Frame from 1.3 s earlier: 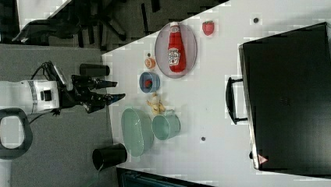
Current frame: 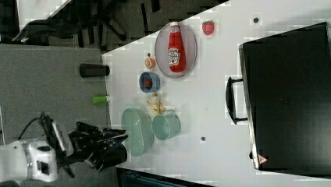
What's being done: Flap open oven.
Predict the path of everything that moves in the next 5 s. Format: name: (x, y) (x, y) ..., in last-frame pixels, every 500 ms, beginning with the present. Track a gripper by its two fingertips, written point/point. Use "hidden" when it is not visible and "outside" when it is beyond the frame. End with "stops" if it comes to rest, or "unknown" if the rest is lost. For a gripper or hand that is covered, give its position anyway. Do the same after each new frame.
oven door with black handle: (241, 100) (241, 100) (241, 100) (241, 100) (241, 100) (240, 100) (236, 100) (234, 99) stops
black robot gripper: (128, 136)/(126, 131) (174, 124)/(170, 120) (210, 113)/(205, 111) (232, 105)/(225, 106) (238, 101)/(231, 103) (238, 100)/(233, 102) (230, 100)/(227, 101) (225, 102)/(223, 103) (225, 106)/(223, 106) (196, 107)/(194, 106) (154, 107)/(152, 104)

